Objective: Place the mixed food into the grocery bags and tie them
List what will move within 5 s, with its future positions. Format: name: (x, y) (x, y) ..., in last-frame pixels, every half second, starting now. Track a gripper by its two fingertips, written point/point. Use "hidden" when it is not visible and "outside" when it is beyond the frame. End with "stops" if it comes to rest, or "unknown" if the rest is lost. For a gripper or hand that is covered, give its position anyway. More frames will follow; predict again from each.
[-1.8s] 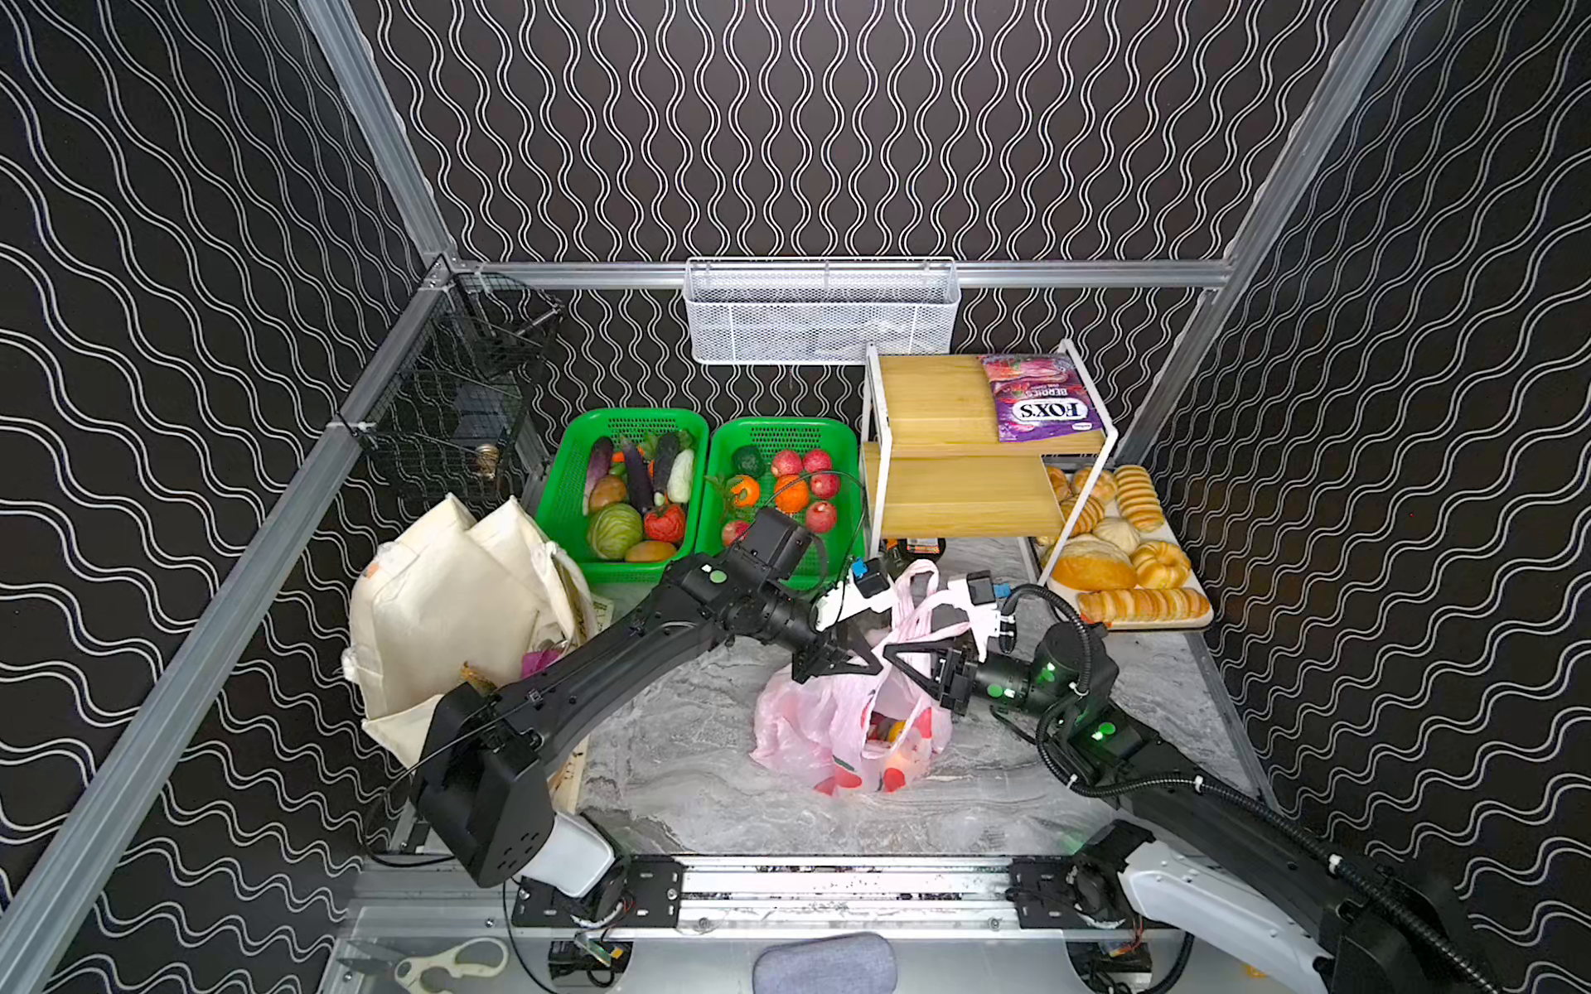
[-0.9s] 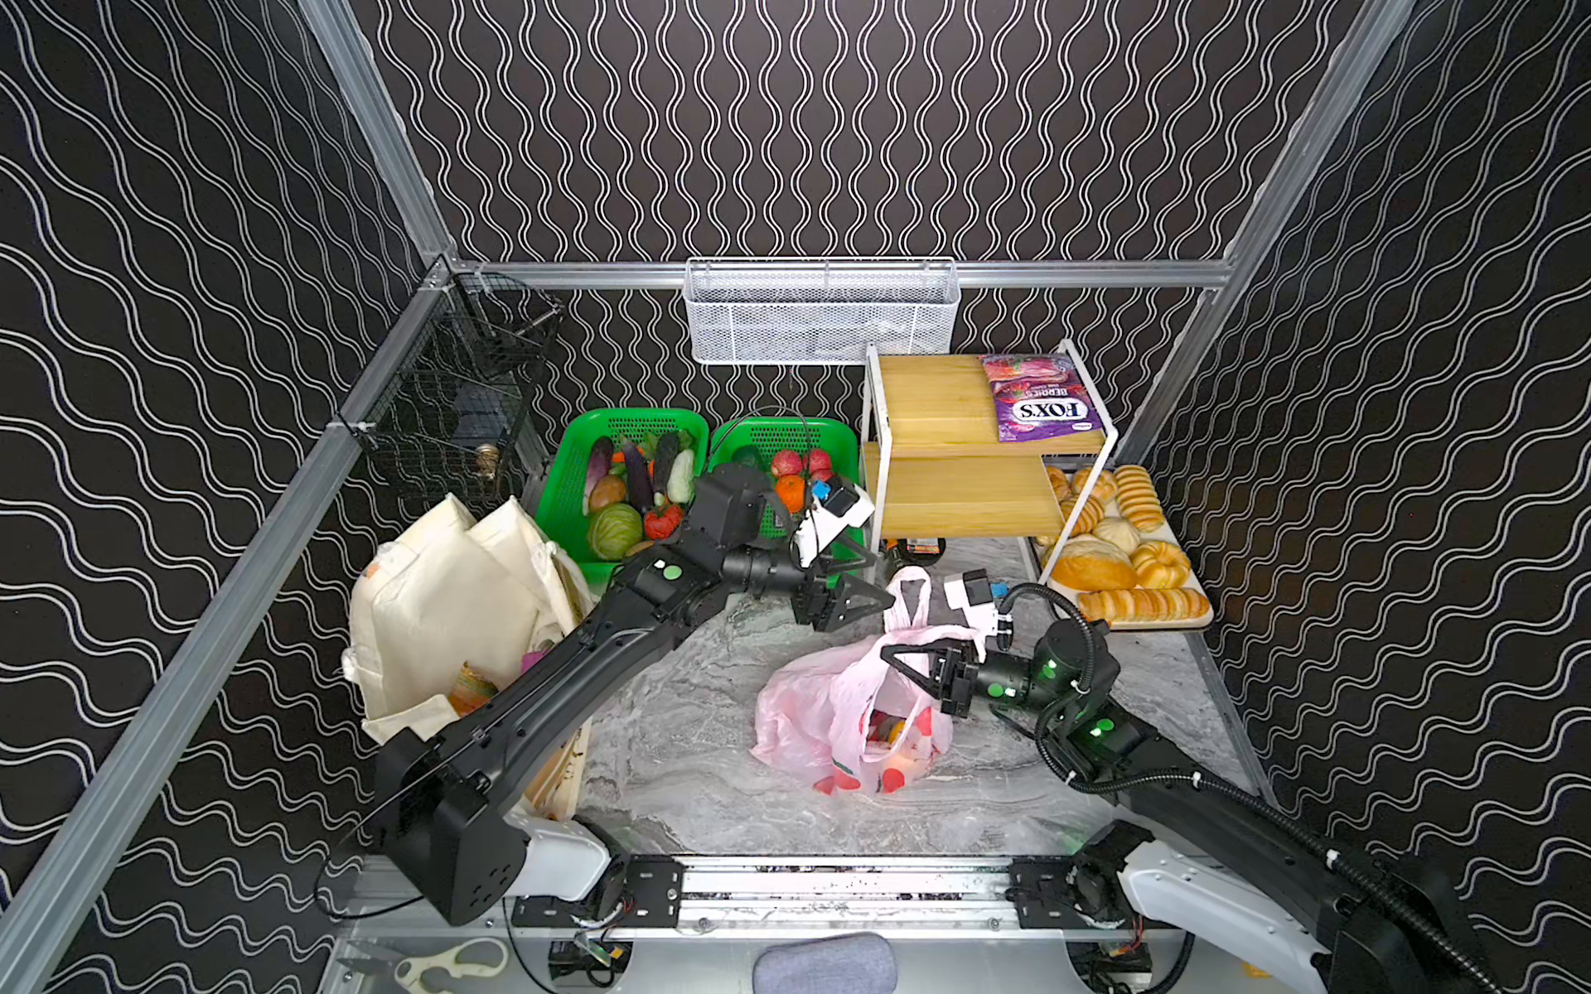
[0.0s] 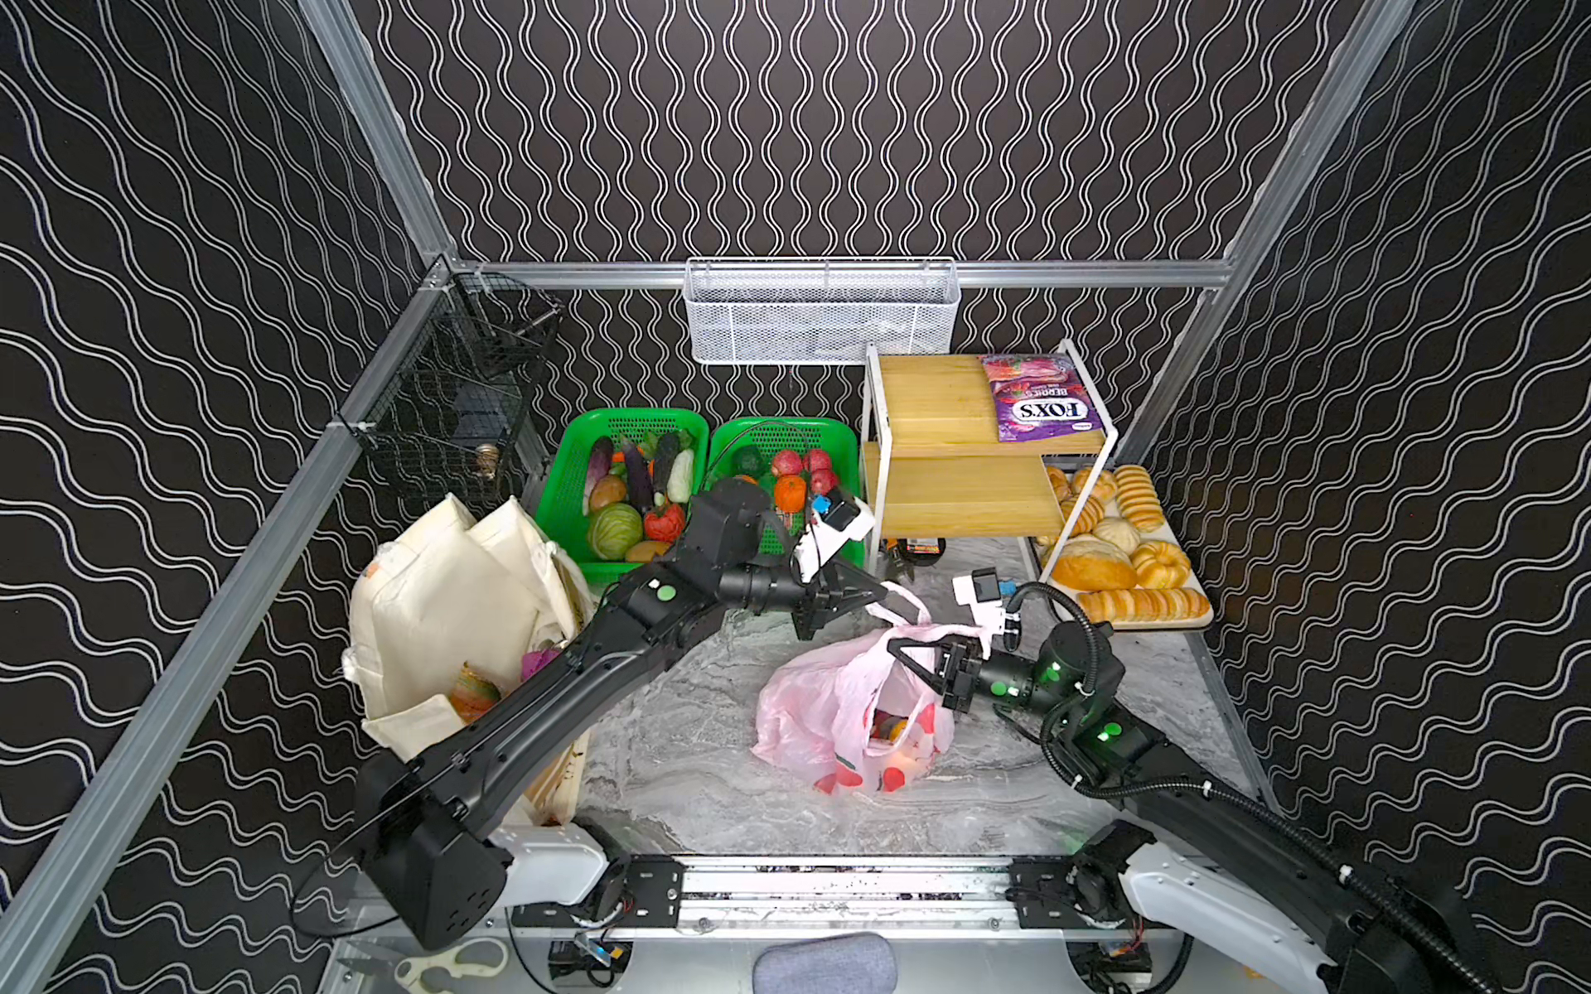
left gripper: (890, 589)/(885, 596) (869, 609)/(866, 619) (888, 654)/(883, 663) (900, 663)/(895, 671) (898, 663)/(893, 671) (900, 662)/(895, 670) (903, 659)/(899, 669) (903, 666)/(897, 676) (898, 671)/(890, 682) (896, 656)/(886, 668) (885, 644)/(877, 656)
right gripper: (887, 641)/(892, 651) (901, 623)/(898, 633) (916, 624)/(911, 632) (932, 635)/(922, 652) (916, 634)/(907, 664) (909, 632)/(901, 656) (908, 630)/(900, 644) (905, 636)/(898, 646) (902, 646)/(895, 656) (904, 650)/(896, 660) (907, 659)/(897, 669)

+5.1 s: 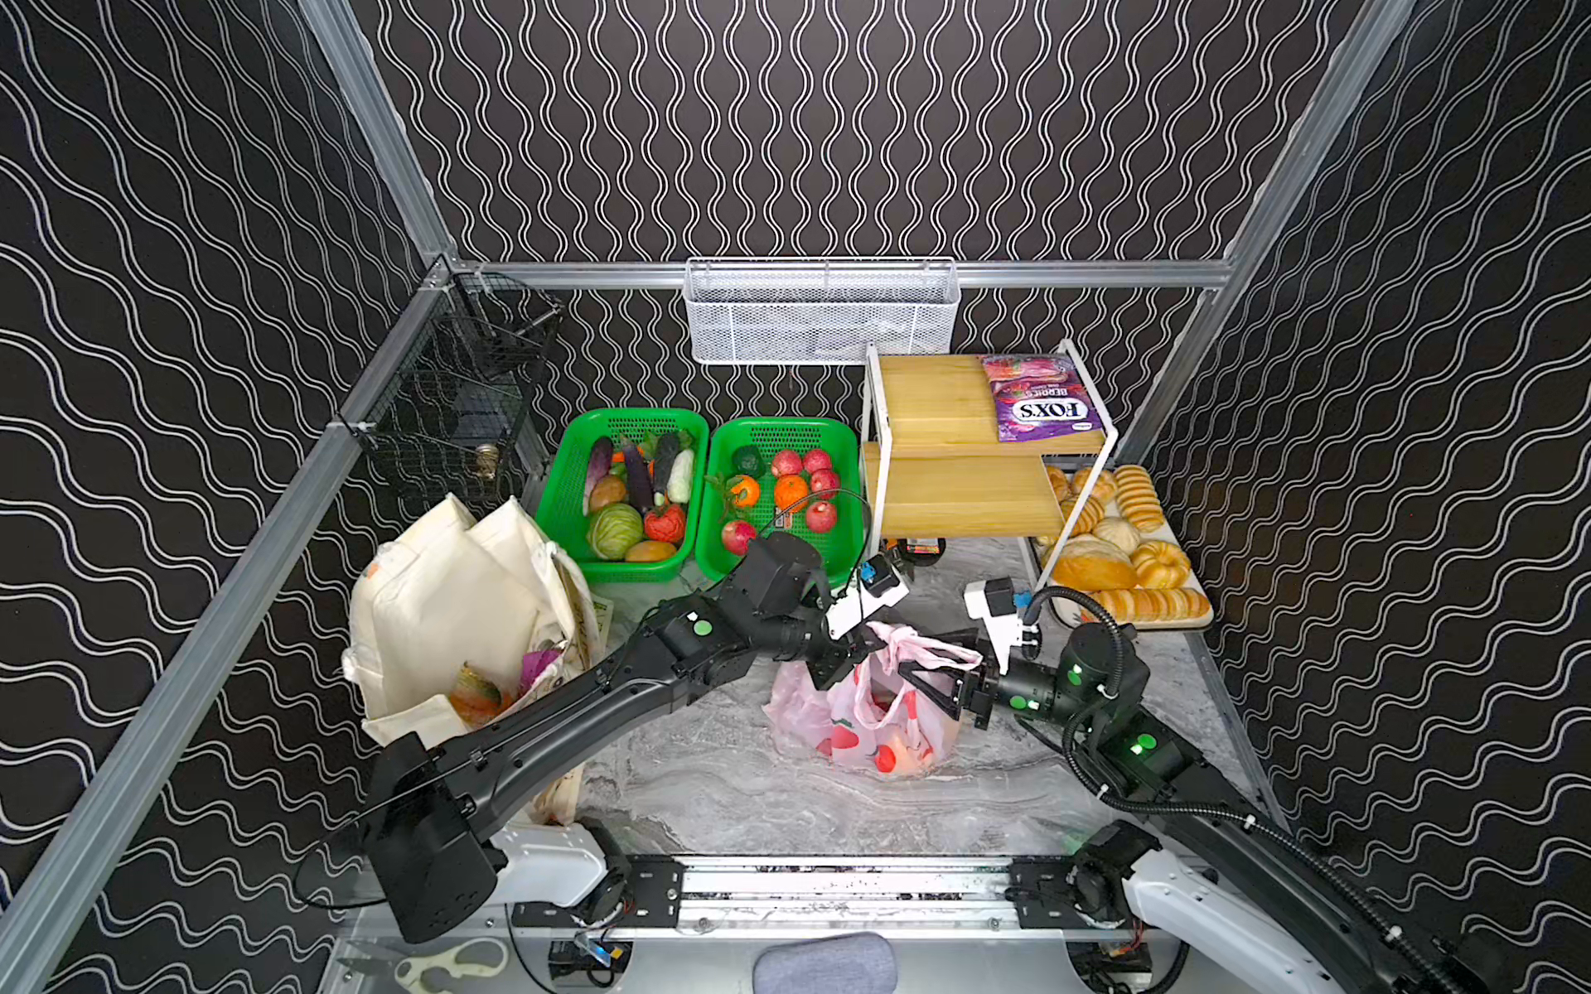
pink plastic bag of food: (868, 703) (863, 701) (880, 696) (891, 699) (903, 702) stops
right gripper: (907, 661)/(897, 671) (905, 663)/(905, 698) (892, 661)/(895, 698) (897, 649)/(898, 676) (901, 636)/(901, 653) stops

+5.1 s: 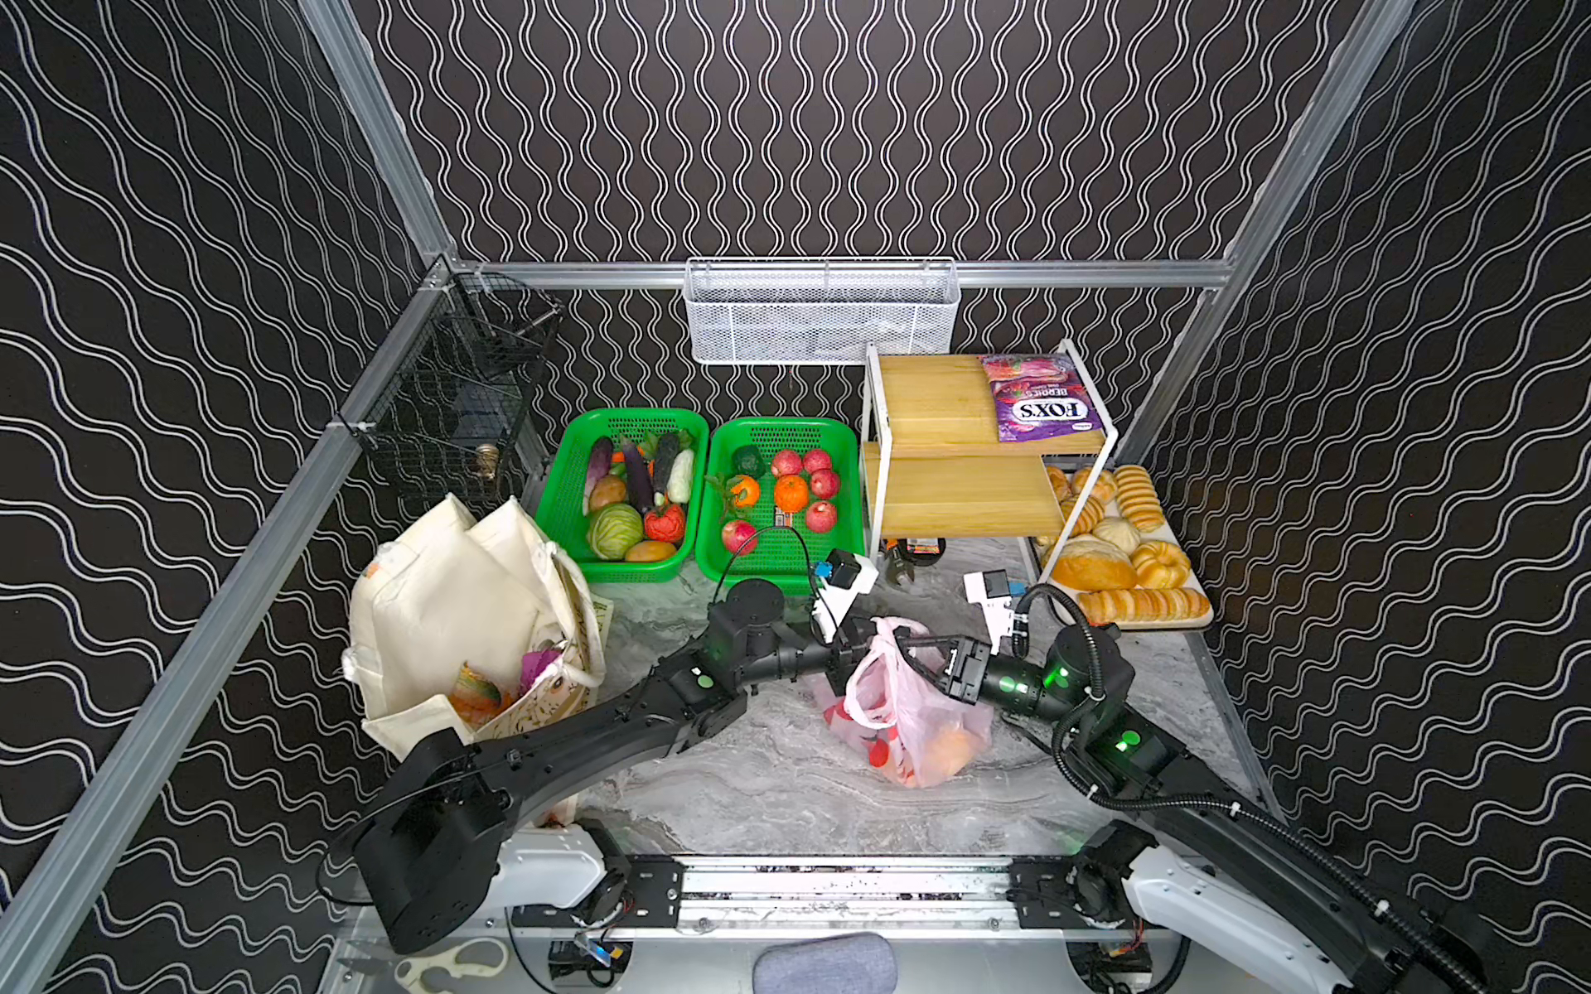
left gripper: (883, 634)/(878, 649) (883, 631)/(878, 646) (885, 633)/(880, 648) (882, 631)/(877, 646) (879, 632)/(874, 647) (872, 633)/(870, 650) (851, 624)/(872, 657) (855, 642)/(889, 684) (888, 684)/(911, 714) (867, 684)/(874, 696) (815, 676)/(820, 686)
right gripper: (892, 634)/(895, 646) (900, 636)/(902, 646) (904, 637)/(906, 647) (900, 629)/(903, 639) (901, 629)/(903, 639) (897, 621)/(899, 630) (913, 616)/(912, 625) (923, 614)/(921, 622) (927, 614)/(925, 623) (942, 617)/(938, 624) (964, 623)/(959, 630)

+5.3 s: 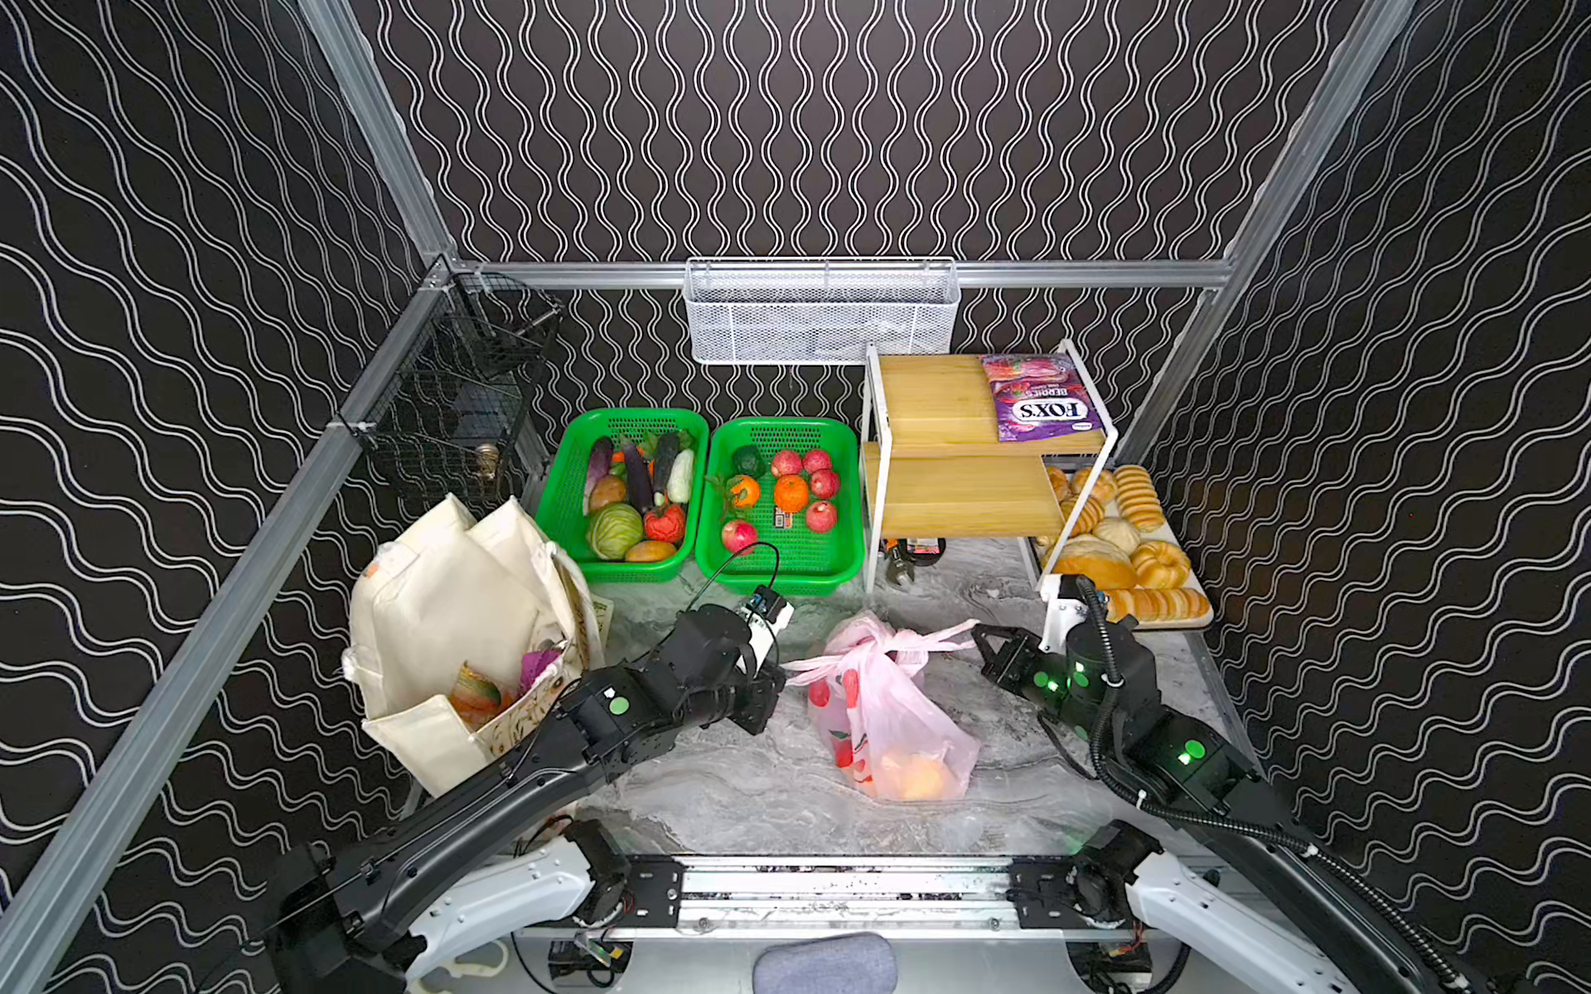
left gripper: (783, 671)/(788, 681) (788, 667)/(793, 677) (781, 661)/(786, 671) (772, 670)/(777, 682) (763, 678)/(768, 693) (774, 664)/(783, 702) (776, 660)/(796, 686) (756, 641)/(792, 658) (751, 648)/(775, 660) (751, 663)/(756, 671) (743, 680)/(748, 687)

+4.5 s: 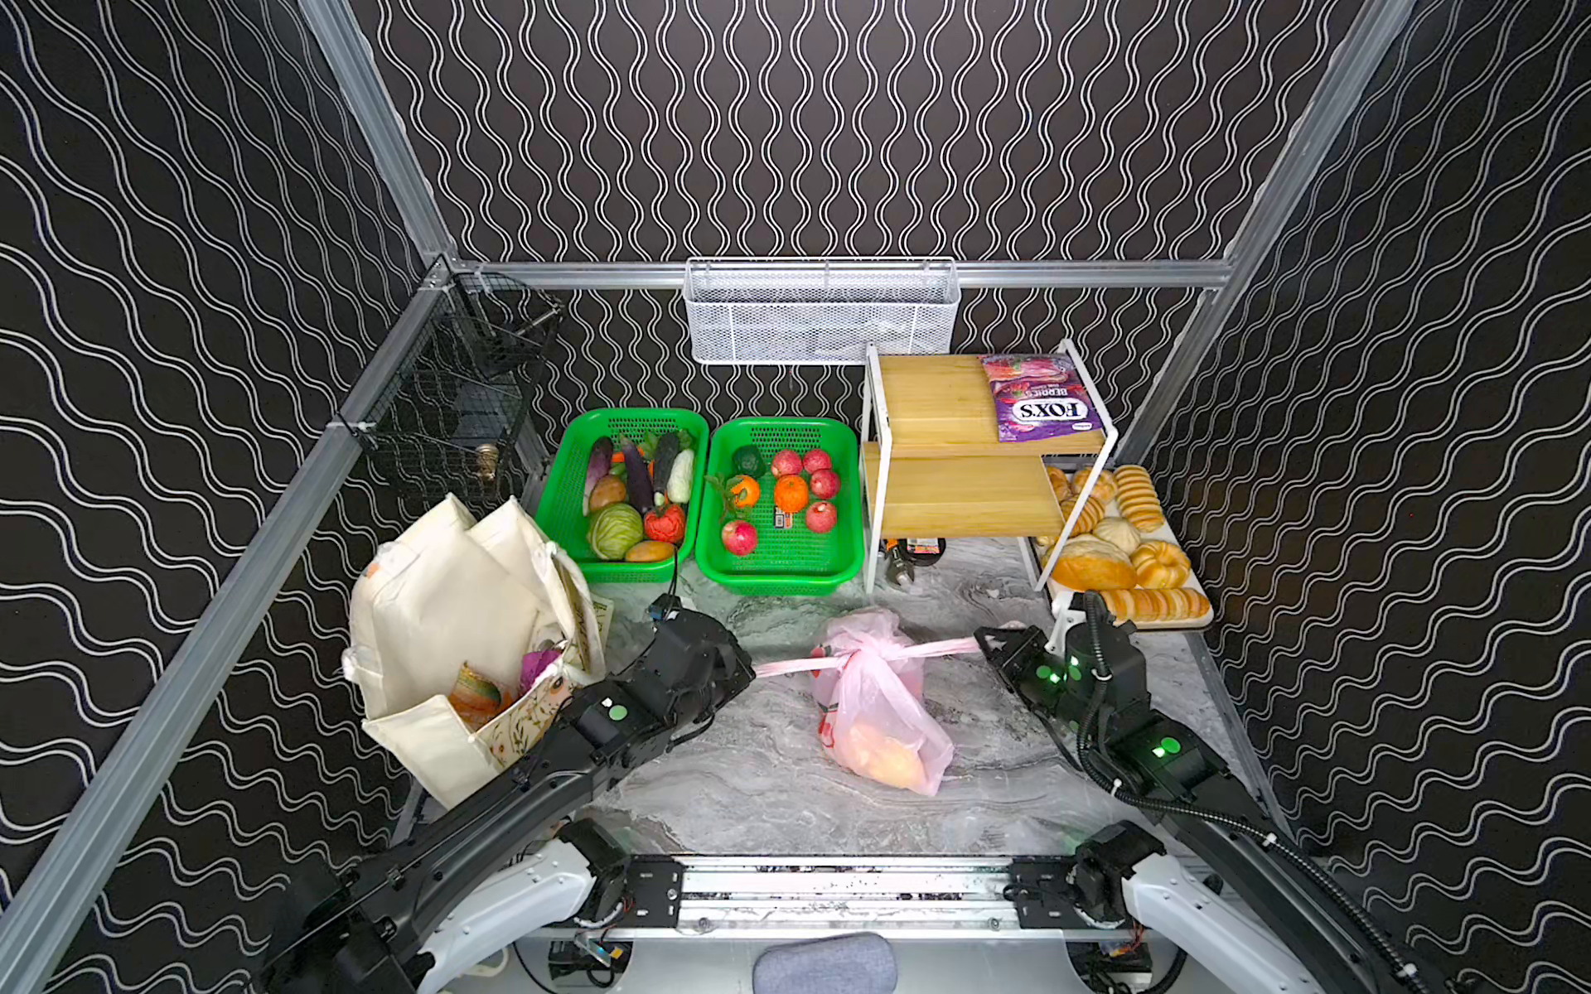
pink plastic bag of food: (880, 706) (873, 714) (857, 721) (833, 725) (830, 728) (830, 730) (835, 724) (828, 688) (770, 610) (691, 526) (489, 498)
left gripper: (751, 663)/(756, 671) (742, 681)/(747, 688) (723, 680)/(734, 693) (713, 638)/(733, 667) (774, 624)/(780, 672) (852, 666)/(836, 727) (872, 678)/(843, 735) (869, 645)/(844, 685) (794, 575)/(781, 609) (696, 499)/(695, 530) (528, 450)/(546, 468)
right gripper: (979, 626)/(974, 634) (984, 648)/(980, 657) (996, 648)/(995, 664) (1011, 618)/(1016, 647) (1005, 619)/(1012, 649) (1000, 620)/(1008, 648) (996, 621)/(1005, 649) (992, 621)/(1002, 649) (992, 607)/(1008, 646) (991, 591)/(1014, 643) (984, 585)/(1008, 638)

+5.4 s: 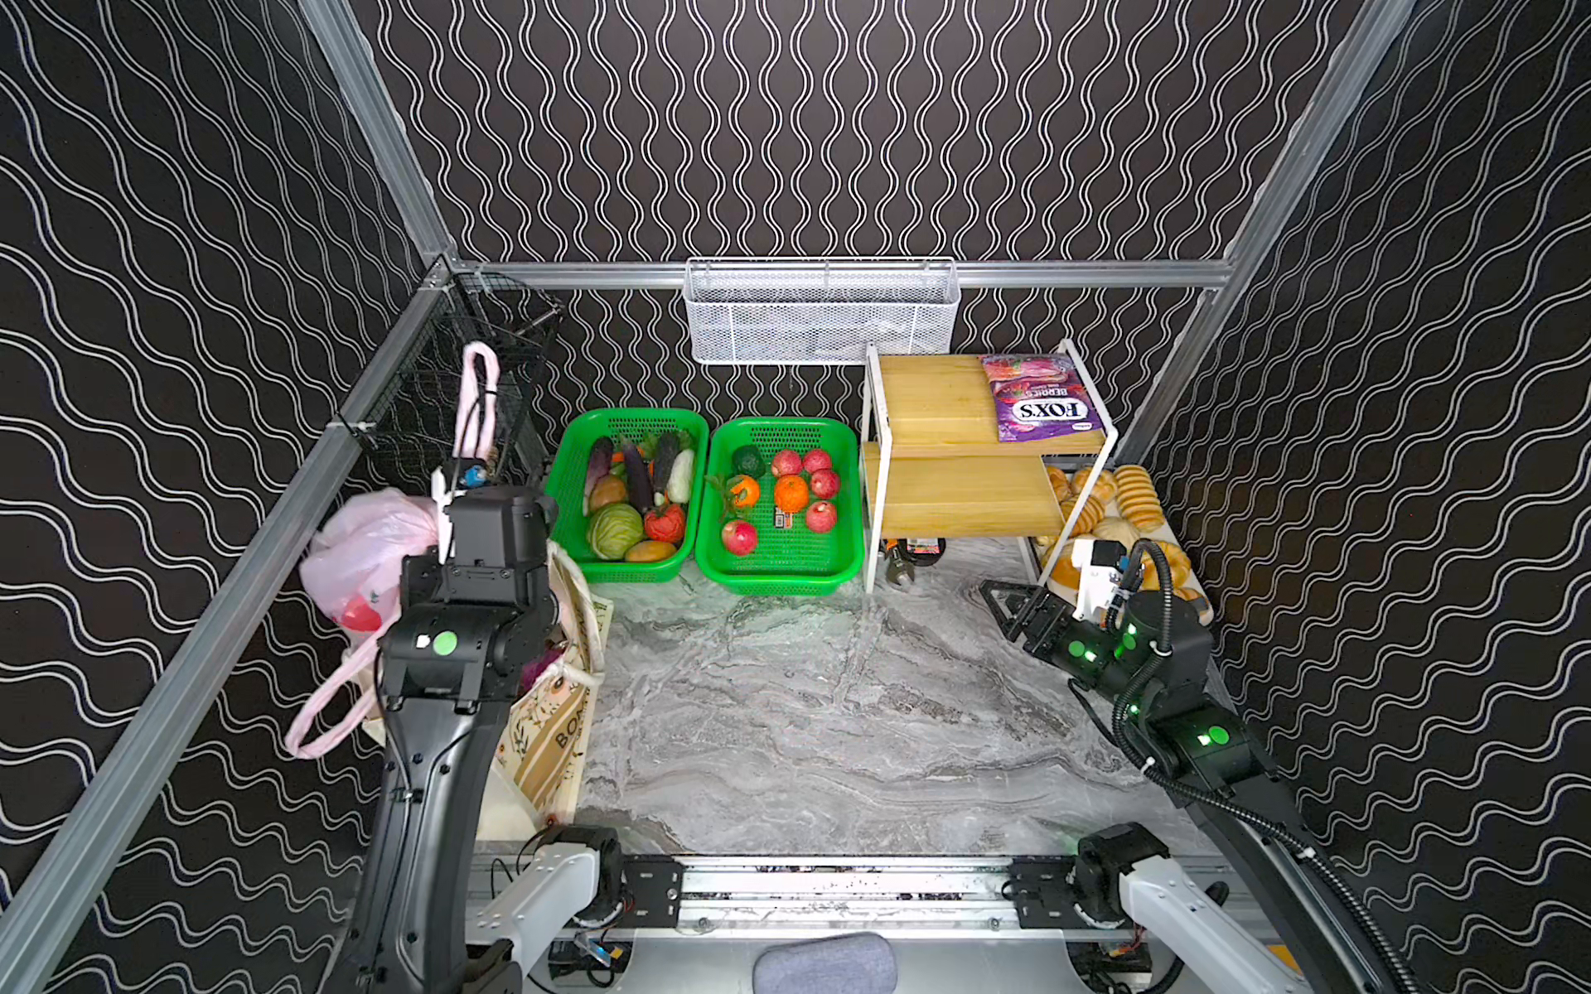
pink plastic bag of food: (418, 574) (488, 608) (495, 625) stops
left gripper: (472, 519)/(495, 532) (513, 549)/(533, 559) (495, 558)/(528, 573) (456, 564)/(529, 596) (457, 558)/(540, 594) (450, 525)/(533, 555) (454, 545)/(514, 572) (461, 572)/(520, 597) (476, 576)/(541, 601) (541, 538)/(599, 572) (711, 557)/(741, 609)
right gripper: (982, 581)/(1004, 634) (980, 586)/(1002, 636) (985, 585)/(1006, 637) (991, 589)/(1010, 641) (988, 588)/(1009, 641) (994, 586)/(1016, 641) (1002, 588)/(1022, 643) (999, 590)/(1019, 645) (991, 591)/(1010, 642) (997, 587)/(1013, 639) (1024, 581)/(1032, 639)

